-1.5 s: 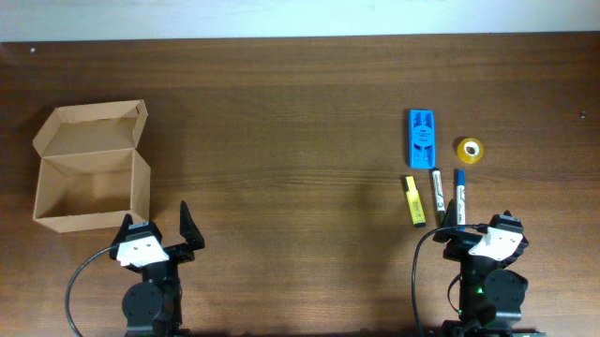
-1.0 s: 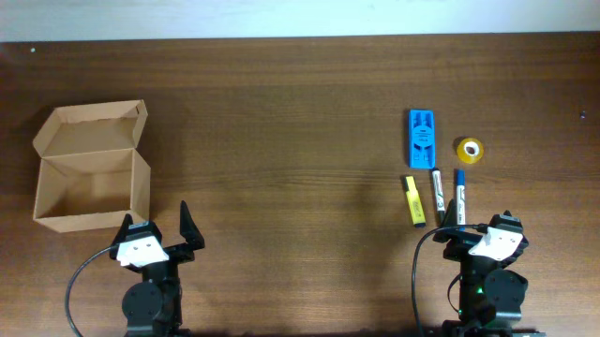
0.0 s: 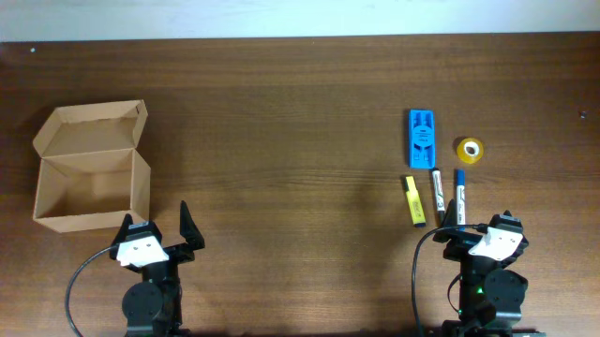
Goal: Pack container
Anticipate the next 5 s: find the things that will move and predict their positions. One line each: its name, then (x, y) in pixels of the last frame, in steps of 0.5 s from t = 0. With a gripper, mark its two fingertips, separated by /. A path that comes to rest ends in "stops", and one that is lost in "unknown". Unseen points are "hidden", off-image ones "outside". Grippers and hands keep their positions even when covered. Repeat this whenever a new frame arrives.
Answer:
open cardboard box: (92, 167) (92, 167) (92, 167) (92, 167) (92, 167) (92, 167) (92, 167) (92, 168) (92, 170) (92, 173) (130, 164)
robot's left gripper: (131, 216)/(181, 203) (136, 214)/(186, 203) (184, 209)/(229, 217) (182, 202)/(227, 206) (131, 110)/(184, 110) (115, 110)/(167, 106) (121, 151)/(167, 144) (133, 183)/(168, 177) (111, 180)/(146, 172) (144, 187)/(144, 187) (178, 173)/(178, 173)
robot's right gripper: (454, 202)/(505, 212) (454, 202)/(505, 212) (453, 202)/(503, 212) (437, 199)/(484, 205) (480, 156)/(532, 171) (519, 138)/(566, 161) (531, 146)/(572, 176) (533, 143)/(573, 172) (529, 147)/(570, 177) (523, 157)/(563, 187) (522, 159)/(562, 189)

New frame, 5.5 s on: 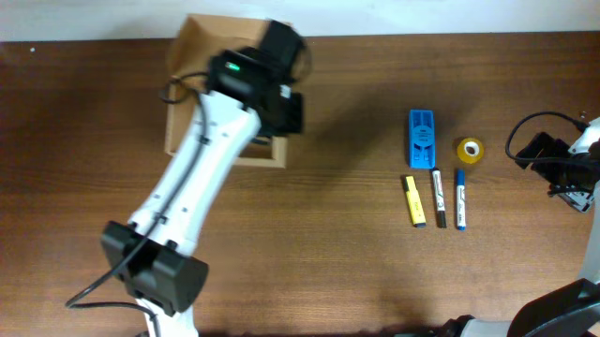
open cardboard box: (228, 92) (294, 111) (300, 127) (304, 130) stops
robot's left gripper: (284, 126)/(284, 126) (341, 141)/(341, 141) (340, 151)/(346, 151) (331, 132)/(366, 130) (306, 90)/(344, 93) (198, 56)/(235, 55) (101, 88)/(154, 81) (50, 108)/(104, 94) stops
robot's right gripper: (518, 157)/(557, 187) (513, 159)/(551, 189) (513, 159)/(550, 189) (513, 159)/(550, 189) (514, 156)/(552, 186) (519, 148)/(557, 178) (506, 142)/(542, 169) (419, 146)/(455, 154) (415, 143)/(449, 149) (397, 143)/(429, 144) (410, 146)/(422, 146)

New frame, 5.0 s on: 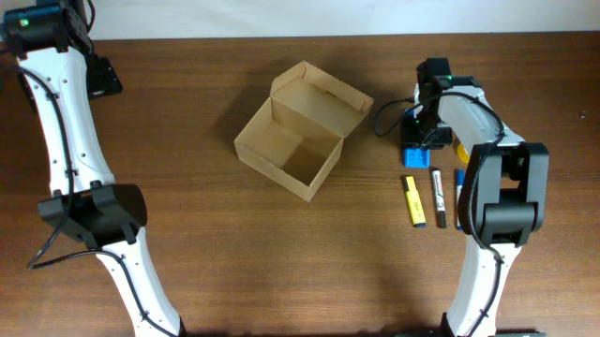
blue rectangular plastic eraser: (417, 139) (419, 141) (365, 133) (312, 125) (281, 127) (288, 139) (293, 140) (296, 144) (298, 151) stops
robot's right gripper: (410, 146)/(422, 146) (412, 147)/(427, 147) (416, 98)/(433, 97) (308, 118)/(321, 106) (286, 135)/(295, 120) (290, 150)/(298, 138) (295, 148)/(304, 137) (299, 161)/(308, 150) (300, 160)/(311, 146) (299, 163)/(313, 145) (324, 116)/(347, 92)

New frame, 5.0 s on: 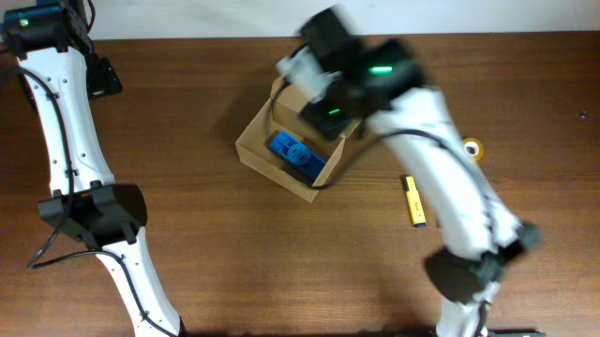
yellow tape roll: (470, 150) hidden hidden (470, 150) (470, 150) (472, 152) (477, 156) (476, 157) (475, 145) (412, 136) (348, 128)
robot's right gripper: (324, 116)/(347, 92) (462, 136)/(491, 137) (478, 145)/(503, 153) (462, 148)/(484, 159) (470, 146)/(491, 159) (474, 148)/(494, 161) (480, 159)/(484, 162) (481, 163)/(482, 163) (480, 148)/(481, 148) (429, 100)/(430, 100) (342, 97)/(343, 97)

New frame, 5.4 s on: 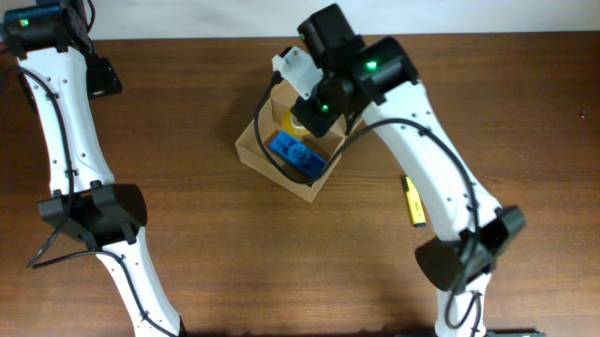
yellow tape roll: (297, 121) (293, 139) (288, 153) (282, 160) stops
yellow highlighter: (414, 200) (414, 200) (414, 200) (414, 200) (414, 200) (414, 200) (414, 200) (416, 201) (416, 201) (412, 144) (331, 135)
robot's right gripper: (304, 113)/(304, 113) (296, 138)/(296, 138) (292, 144)/(292, 144) (290, 153)/(304, 140) (318, 106)/(338, 88) (409, 167)/(431, 160) (410, 200)/(431, 197) (406, 200)/(425, 199) (415, 201)/(417, 201) (416, 140)/(418, 140) (319, 134)/(320, 132)

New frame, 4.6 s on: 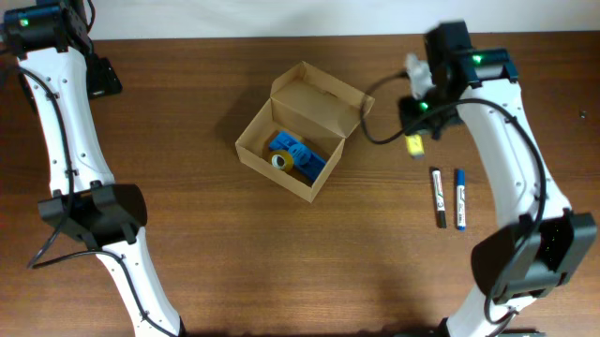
yellow highlighter: (412, 130) (310, 137) (296, 151) (293, 162) (294, 167) stops
white marker with black cap: (439, 198) hidden (439, 198) (439, 198) (439, 198) (439, 198) (438, 198) (437, 198) (436, 198) (427, 147) (336, 110)
robot's right gripper: (404, 123)/(407, 123) (306, 135)/(308, 133) (294, 148)/(295, 146) (292, 163)/(293, 162) (288, 168)/(298, 152) (322, 113)/(342, 91) (449, 165)/(478, 162) (428, 191)/(449, 190) (434, 196)/(435, 196) (425, 140)/(425, 140) (322, 101)/(322, 100)

